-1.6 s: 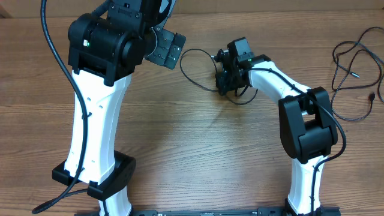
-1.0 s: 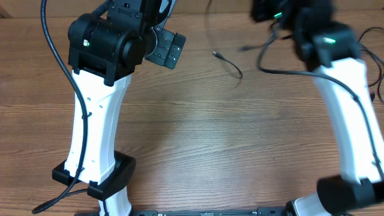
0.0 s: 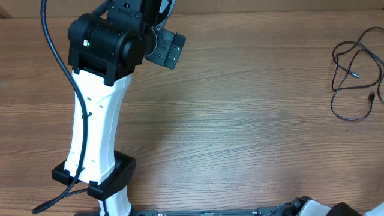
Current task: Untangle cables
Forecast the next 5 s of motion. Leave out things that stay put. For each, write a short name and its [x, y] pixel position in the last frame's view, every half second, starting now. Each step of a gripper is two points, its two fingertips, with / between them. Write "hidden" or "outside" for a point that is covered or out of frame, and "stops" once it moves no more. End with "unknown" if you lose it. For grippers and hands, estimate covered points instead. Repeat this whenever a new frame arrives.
robot's left gripper: [135, 30]/[173, 46] [137, 31]/[175, 47] [139, 31]/[177, 47] [139, 31]/[177, 47] [139, 31]/[177, 48] [139, 31]/[177, 48] [146, 34]/[183, 50] [148, 34]/[185, 50] [148, 34]/[185, 50] [152, 35]/[188, 52] [152, 35]/[188, 52]
robot's right gripper: outside outside outside outside outside [308, 39]/[352, 13] [300, 99]/[353, 72] [298, 62]/[340, 43] [313, 102]/[366, 84] [294, 115]/[332, 108] [287, 115]/[320, 115]

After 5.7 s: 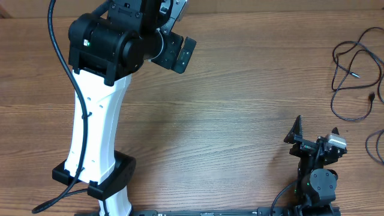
robot's left gripper: [152, 35]/[188, 52] [152, 36]/[189, 52] [154, 27]/[191, 42] [139, 38]/[179, 54] [130, 95]/[166, 109] [125, 118]/[159, 129] [103, 118]/[139, 121] [100, 127]/[133, 127] stops

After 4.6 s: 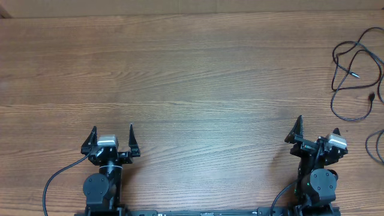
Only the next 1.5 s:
robot's right gripper: [301, 118]/[334, 128] [300, 117]/[333, 128] [276, 121]/[308, 120] [268, 124]/[300, 120]

